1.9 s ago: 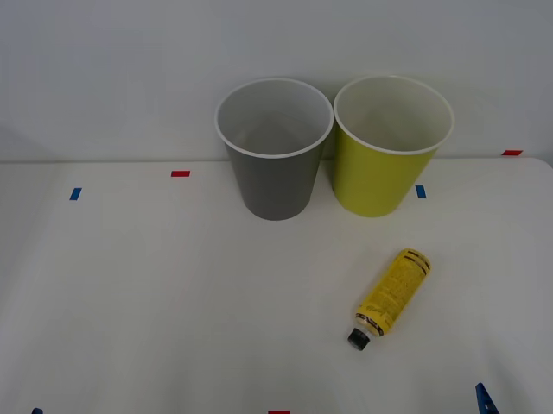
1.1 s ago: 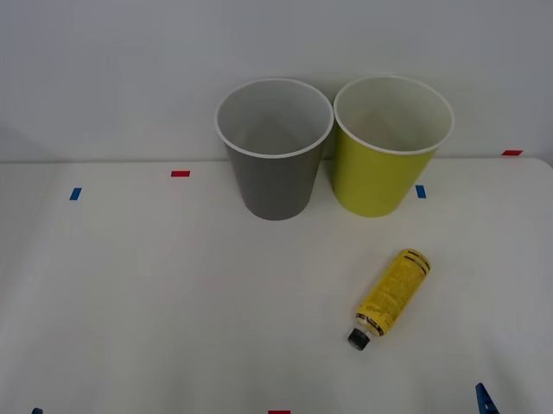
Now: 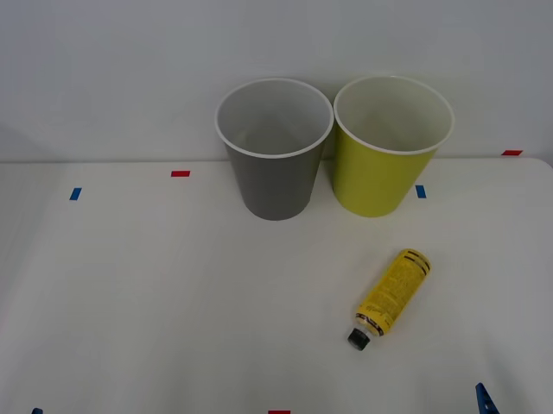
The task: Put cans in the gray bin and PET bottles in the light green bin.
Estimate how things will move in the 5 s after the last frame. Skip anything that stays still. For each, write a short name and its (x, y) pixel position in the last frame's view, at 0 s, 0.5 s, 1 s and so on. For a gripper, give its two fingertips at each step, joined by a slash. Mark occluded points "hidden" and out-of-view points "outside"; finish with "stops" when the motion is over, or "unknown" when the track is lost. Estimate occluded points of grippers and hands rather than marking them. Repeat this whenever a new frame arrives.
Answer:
robot's right gripper: (485, 388)/outside (485, 388)/outside (486, 391)/outside (482, 368)/outside (462, 328)/(522, 341) (446, 302)/(491, 326) (425, 267)/(464, 300) (410, 262)/(448, 304) (400, 255)/(440, 296) (392, 255)/(431, 297) (394, 257)/(434, 297)

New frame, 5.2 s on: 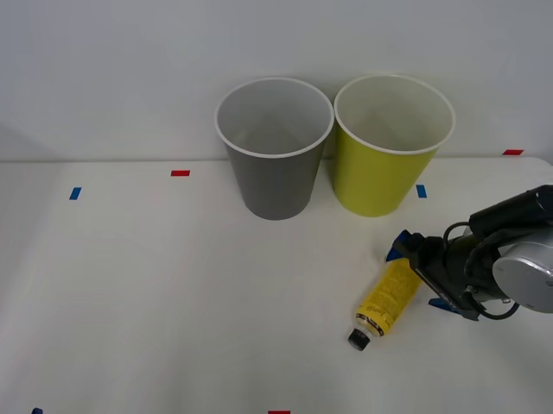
yellow PET bottle with black cap: (391, 295) (391, 295) (397, 300) (403, 305) (424, 289) (446, 270) (462, 220) (479, 191) (487, 145) (491, 87) (482, 45)
robot's right gripper: (389, 259)/(429, 298) (379, 260)/(418, 299) (393, 270)/(407, 283) (402, 277)/(406, 280) (416, 273)/(420, 274) (434, 237)/(440, 238) (457, 188)/(463, 188) (475, 154)/(482, 156) (488, 134)/(495, 136) (501, 43)/(508, 45) outside

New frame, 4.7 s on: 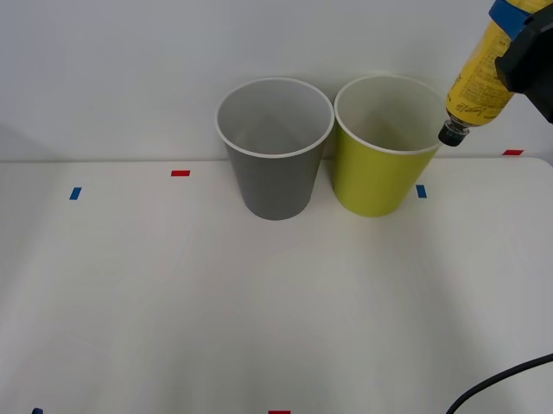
yellow PET bottle with black cap: (493, 59) (472, 32) (447, 19) (425, 26) (423, 28) (387, 93) (372, 133) (372, 141) stops
robot's right gripper: (517, 0)/(525, 2) outside outside outside outside outside outside outside (477, 60)/outside (483, 140)/outside (494, 197)/outside

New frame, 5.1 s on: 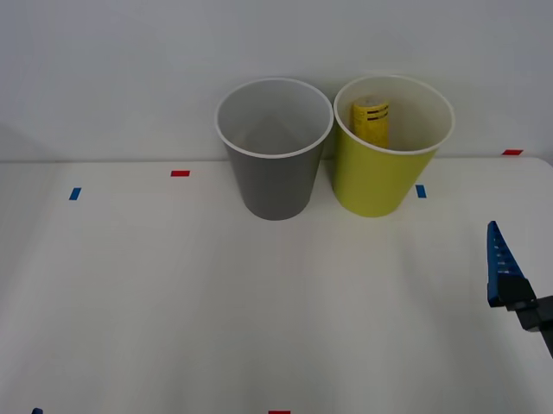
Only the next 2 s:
robot's right gripper: (498, 226)/outside (524, 302)/outside (540, 341)/outside (534, 384)/outside (531, 386)/outside

